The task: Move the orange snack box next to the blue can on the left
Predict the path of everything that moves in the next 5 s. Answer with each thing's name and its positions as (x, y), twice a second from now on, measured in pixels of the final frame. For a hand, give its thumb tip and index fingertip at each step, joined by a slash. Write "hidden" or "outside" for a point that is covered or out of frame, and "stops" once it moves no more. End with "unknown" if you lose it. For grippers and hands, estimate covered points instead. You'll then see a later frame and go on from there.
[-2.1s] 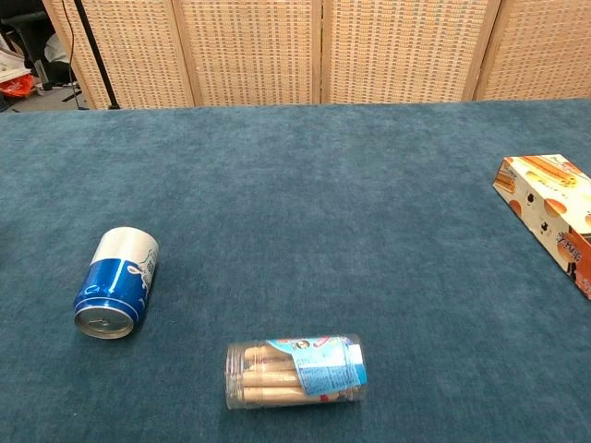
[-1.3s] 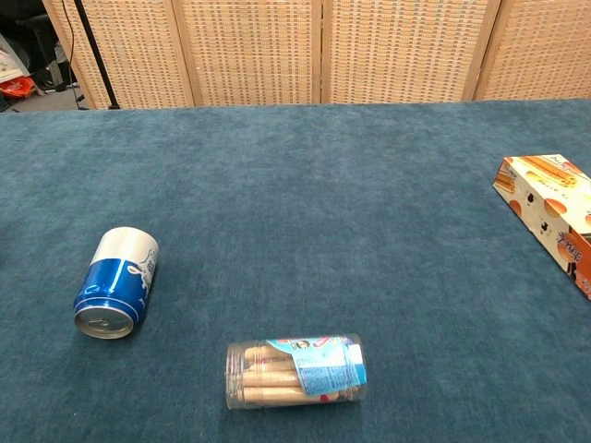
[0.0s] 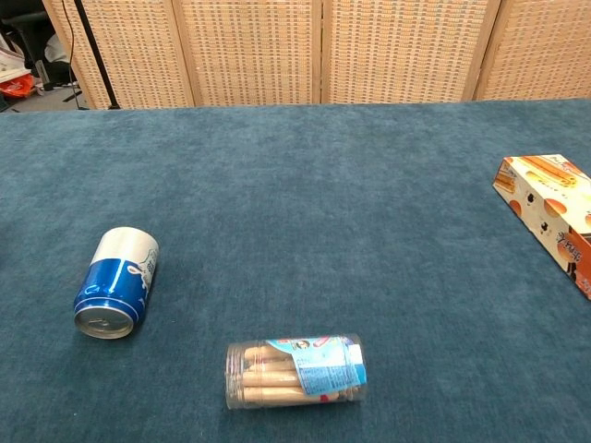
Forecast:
orange snack box: (573, 221) (550, 219) (468, 204) (428, 193) (428, 191) (422, 192) (380, 195) (305, 203) (281, 207) stops
right robot hand: outside outside (541, 175)/(496, 184) (498, 162)/(450, 172) (524, 148)/(481, 154) (555, 141)/(514, 143) (489, 163)/(455, 165) (411, 158)/(386, 162) (389, 138)/(372, 135) (474, 107)/(446, 83) (589, 92)/(546, 50)

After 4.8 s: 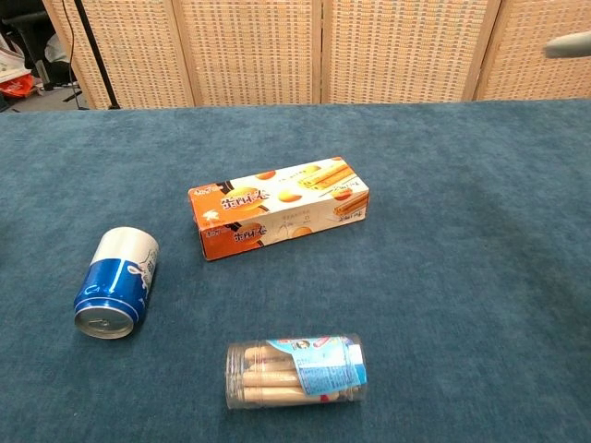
orange snack box: (279, 208) (279, 208) (279, 208) (279, 208) (278, 206) (275, 198) (271, 191) (270, 189) (270, 189) (264, 185) (232, 168)
left robot hand: outside (3, 146)/(84, 7) (129, 190)/(223, 70) (226, 221)/(318, 127) (275, 234)/(358, 164) (274, 221)/(341, 156) (251, 202)/(305, 138) (247, 183)/(313, 109) (307, 210)/(378, 134) (328, 213)/(376, 143) (285, 191)/(319, 126)

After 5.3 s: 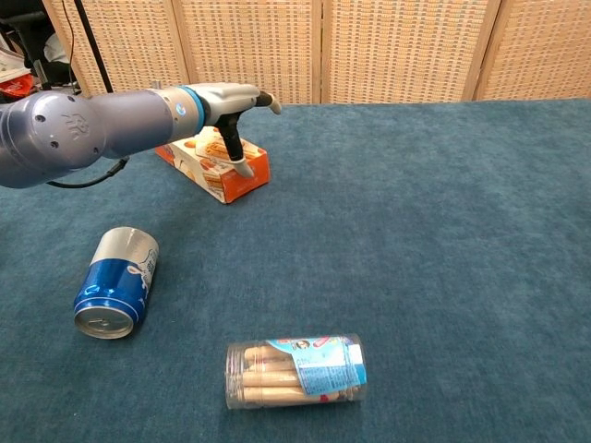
orange snack box: (208, 156) (191, 149) (191, 149) (191, 149) (180, 150) (147, 155) (138, 156) stops
left robot hand: (252, 175)/(279, 113) (212, 166)/(240, 102) (209, 85)/(245, 86) (232, 108)/(252, 134) (198, 125)/(215, 154) (165, 130)/(186, 163) (154, 136)/(178, 171) (154, 126)/(181, 134) (159, 120)/(188, 87) (166, 149)/(194, 116) (151, 114)/(184, 120)

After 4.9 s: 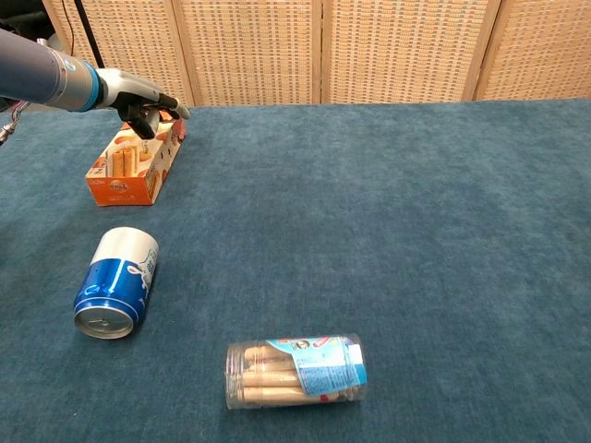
orange snack box: (138, 156) (138, 156) (129, 167) (111, 187) (92, 198) (73, 205) (63, 212) (63, 212) (60, 217) (48, 241) (42, 258)
left robot hand: (155, 112)/(187, 117) (134, 122)/(168, 129) (113, 138)/(154, 144) (89, 157)/(139, 164) (67, 166)/(121, 173) (46, 164)/(103, 171) (38, 125)/(99, 134) (91, 98)/(132, 105) (102, 134)/(141, 150) (81, 143)/(122, 166) (73, 158)/(116, 183)

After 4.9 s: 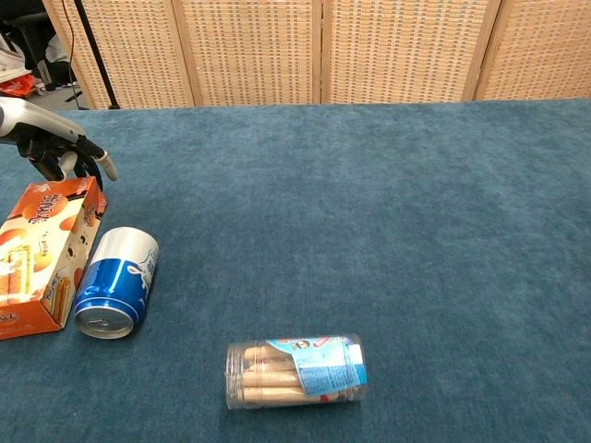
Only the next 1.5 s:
orange snack box: (44, 254) (37, 274) (34, 285) (34, 285)
left robot hand: (71, 154)/(115, 178) (77, 171)/(123, 197) (78, 165)/(124, 174) (76, 148)/(121, 128)

